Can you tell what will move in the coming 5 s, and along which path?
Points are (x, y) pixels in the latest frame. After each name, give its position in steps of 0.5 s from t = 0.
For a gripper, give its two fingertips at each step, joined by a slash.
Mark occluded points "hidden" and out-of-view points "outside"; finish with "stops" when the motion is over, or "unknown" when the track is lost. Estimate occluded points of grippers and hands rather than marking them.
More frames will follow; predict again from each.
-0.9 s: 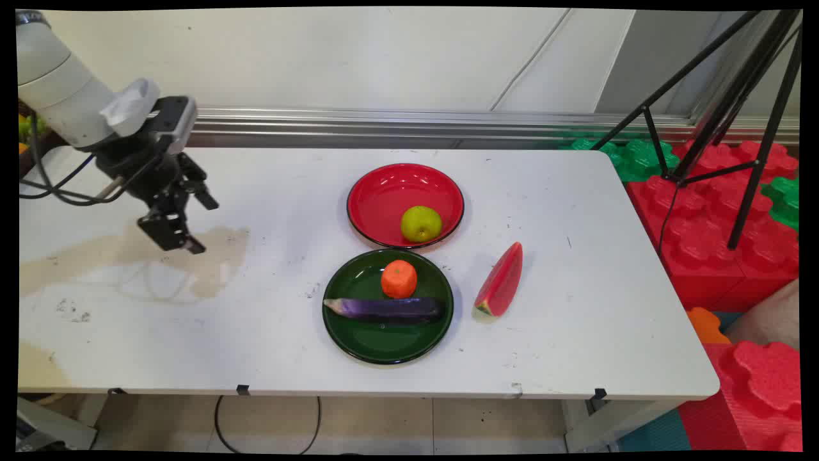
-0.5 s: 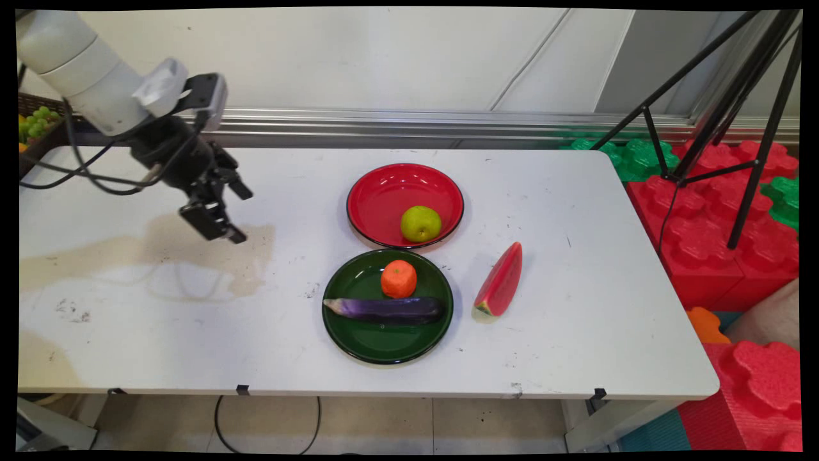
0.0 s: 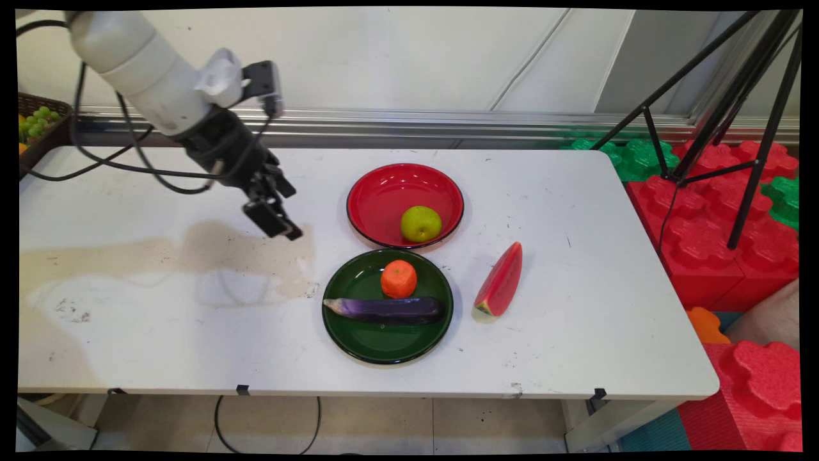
orange tangerine: (399, 279) (399, 279) (399, 279) (399, 279) (399, 279) (398, 277) (395, 243) (392, 189) (390, 158) (393, 162) (398, 178)
black robot gripper: (297, 236)/(292, 193) (335, 251)/(328, 214) (372, 267)/(364, 235) (390, 277)/(379, 247) (404, 287)/(391, 257) (406, 284)/(394, 263) (401, 249)/(392, 232) (398, 194)/(390, 178) (396, 162)/(387, 148) (399, 167)/(390, 153) (404, 182)/(395, 169)

